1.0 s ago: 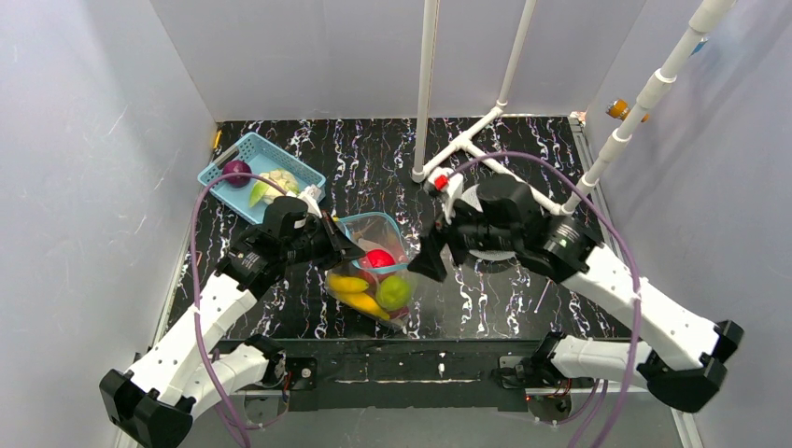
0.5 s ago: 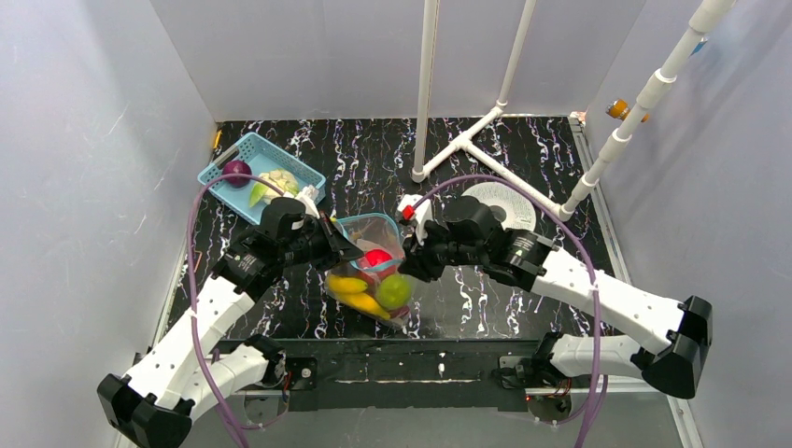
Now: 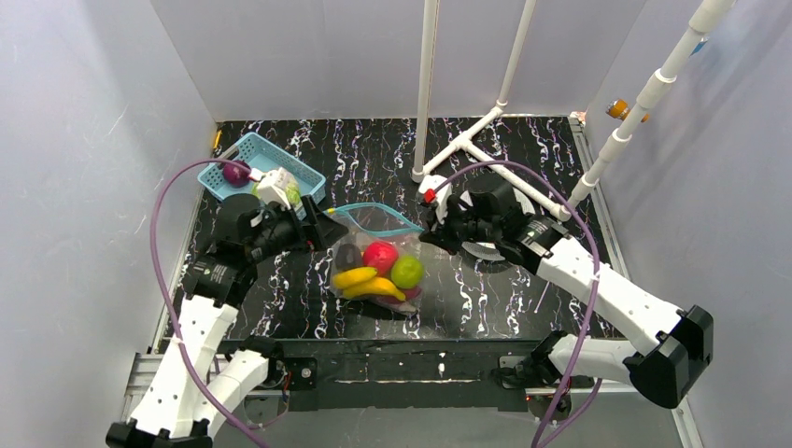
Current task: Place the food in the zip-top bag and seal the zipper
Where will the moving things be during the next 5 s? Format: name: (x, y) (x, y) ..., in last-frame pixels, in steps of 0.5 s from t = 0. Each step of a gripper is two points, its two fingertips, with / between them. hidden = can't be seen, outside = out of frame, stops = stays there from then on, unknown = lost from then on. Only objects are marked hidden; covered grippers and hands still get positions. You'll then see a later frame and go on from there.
clear zip-top bag with blue zipper: (376, 256) (381, 257) (384, 258) (386, 258) (388, 260) (389, 265) (390, 267) (390, 267) (391, 267) (400, 269) (406, 271)
yellow bananas: (366, 285) (374, 286) (375, 286) (374, 286) (374, 286) (374, 288) (374, 288) (374, 288) (374, 286) (378, 280) (381, 277)
red apple: (380, 257) (386, 260) (388, 260) (389, 259) (390, 260) (392, 263) (392, 264) (391, 264) (393, 263) (403, 265) (411, 266)
green round fruit: (407, 272) (413, 273) (416, 274) (417, 274) (418, 275) (418, 277) (418, 278) (418, 278) (417, 279) (420, 288) (422, 294)
dark avocado: (348, 257) (354, 259) (355, 260) (356, 261) (357, 262) (357, 265) (358, 266) (358, 266) (359, 262) (372, 255) (381, 251)
robot's left gripper: (323, 230)/(347, 228) (325, 223)/(350, 240) (350, 231)/(352, 233) (353, 235)/(353, 237) (355, 239)/(356, 241) (357, 244)/(358, 246) (358, 245)/(359, 247) (357, 245)/(358, 246) (354, 240)/(355, 241) (345, 230)/(346, 231) (358, 217)/(369, 244)
robot's right gripper: (418, 237)/(418, 237) (419, 244)/(419, 244) (422, 243)/(426, 231) (411, 237)/(426, 204) (358, 248)/(368, 215) (352, 257)/(353, 228) (345, 243)/(344, 232) (342, 240)/(342, 240) (359, 238)/(359, 238) (401, 232)/(401, 232) (381, 236)/(381, 236)

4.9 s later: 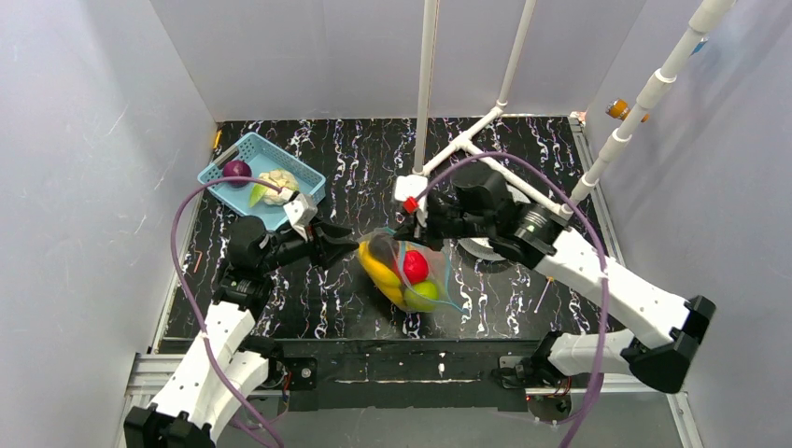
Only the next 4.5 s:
clear zip-top bag with blue zipper: (407, 271) (402, 270) (396, 269) (393, 268) (392, 266) (390, 263) (389, 256) (387, 253) stops
yellow bananas: (381, 276) (378, 282) (375, 289) (373, 292) (373, 291) (375, 288) (374, 279) (374, 276) stops
red apple: (412, 266) (405, 267) (398, 267) (394, 267) (394, 266) (393, 263) (393, 255) (391, 252) stops
green round fruit: (422, 295) (422, 289) (422, 284) (421, 281) (422, 279) (420, 276) (419, 271) (416, 268) (413, 264) (412, 262)
dark avocado: (382, 250) (374, 256) (365, 263) (360, 267) (360, 268) (359, 263) (362, 253) (360, 250) stops
robot's left gripper: (351, 230)/(358, 243) (366, 217)/(374, 244) (373, 231)/(375, 239) (372, 239)/(372, 241) (371, 237)/(371, 240) (363, 224)/(364, 226) (351, 216)/(352, 217) (342, 213)/(343, 215) (336, 208)/(340, 211) (306, 198)/(337, 209)
robot's right gripper: (394, 233)/(394, 233) (377, 232)/(377, 232) (372, 236)/(372, 236) (370, 239)/(371, 234) (367, 236)/(367, 236) (375, 228)/(375, 228) (413, 233)/(413, 233) (442, 246)/(442, 246) (438, 237)/(438, 237) (428, 217)/(433, 214)

